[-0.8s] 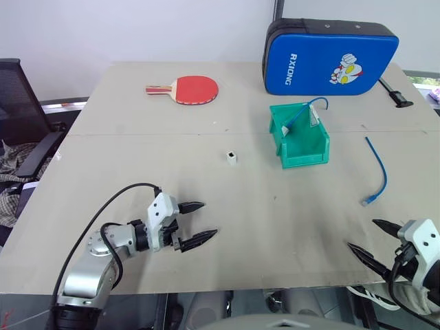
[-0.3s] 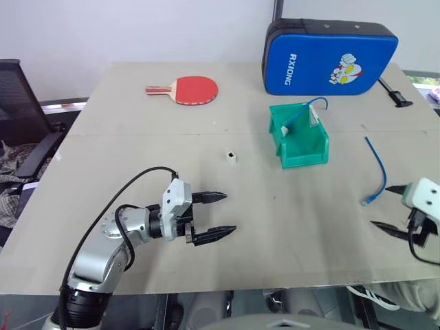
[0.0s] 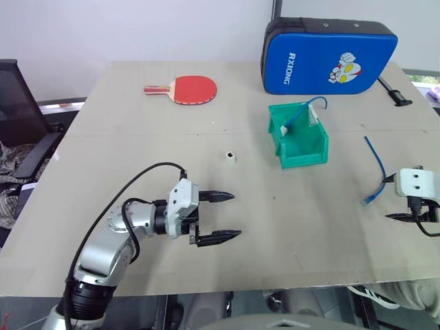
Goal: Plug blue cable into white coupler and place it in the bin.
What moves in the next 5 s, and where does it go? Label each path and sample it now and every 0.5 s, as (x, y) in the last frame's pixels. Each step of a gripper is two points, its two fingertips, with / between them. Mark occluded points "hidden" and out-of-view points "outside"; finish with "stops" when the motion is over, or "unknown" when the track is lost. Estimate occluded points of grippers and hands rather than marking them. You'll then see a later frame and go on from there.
blue network cable: (381, 173) (371, 171) (307, 181) (300, 181) (294, 181) (300, 177) (303, 177) (305, 178) (309, 178) (313, 177) (318, 170)
left gripper: (235, 197)/(242, 232) (235, 195)/(245, 230) (232, 191)/(243, 221) (249, 183)/(260, 211) (265, 181)/(272, 198) (270, 185)/(273, 192) (273, 188)/(274, 190) (273, 191)/(275, 193) (250, 177)/(257, 184) (212, 152)/(228, 166) (231, 161)/(239, 171)
right gripper: (382, 181)/(385, 216) (362, 190)/(366, 201) (283, 189)/(284, 194) (311, 194)/(303, 213) (337, 201)/(318, 232) (316, 196)/(296, 213) (296, 188)/(280, 195) (283, 182)/(276, 185) (283, 180)/(280, 183) (289, 179)/(285, 181) (289, 176)/(286, 179)

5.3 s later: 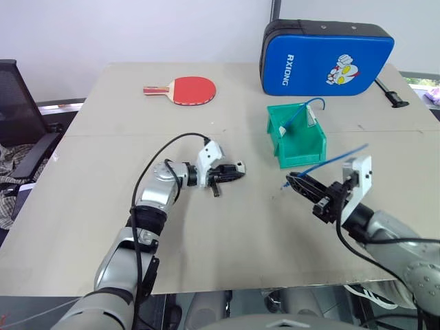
blue network cable: (322, 164) (297, 149) (276, 146) (269, 146) (256, 143) (260, 129) (286, 129) (285, 125) (333, 85) (310, 103) (298, 115)
white coupler: (241, 167) (253, 185) (258, 193) (256, 194) (255, 190) (266, 172) (283, 179) (286, 173) (318, 126) (308, 140) (305, 151)
left gripper: (241, 167)/(245, 174) (254, 184)/(256, 192) (259, 191)/(261, 200) (257, 192)/(259, 201) (257, 189)/(259, 196) (268, 172)/(271, 179) (283, 179)/(285, 189) (278, 171)/(283, 190) (235, 162)/(252, 186) (228, 164)/(246, 187) (224, 167)/(242, 188)
right gripper: (289, 173)/(286, 177) (269, 173)/(267, 177) (256, 178)/(255, 184) (254, 181)/(253, 187) (261, 176)/(257, 187) (307, 155)/(286, 180) (287, 151)/(268, 166) (278, 159)/(274, 165) (316, 107)/(313, 110) (340, 132)/(324, 144) (362, 149)/(337, 169)

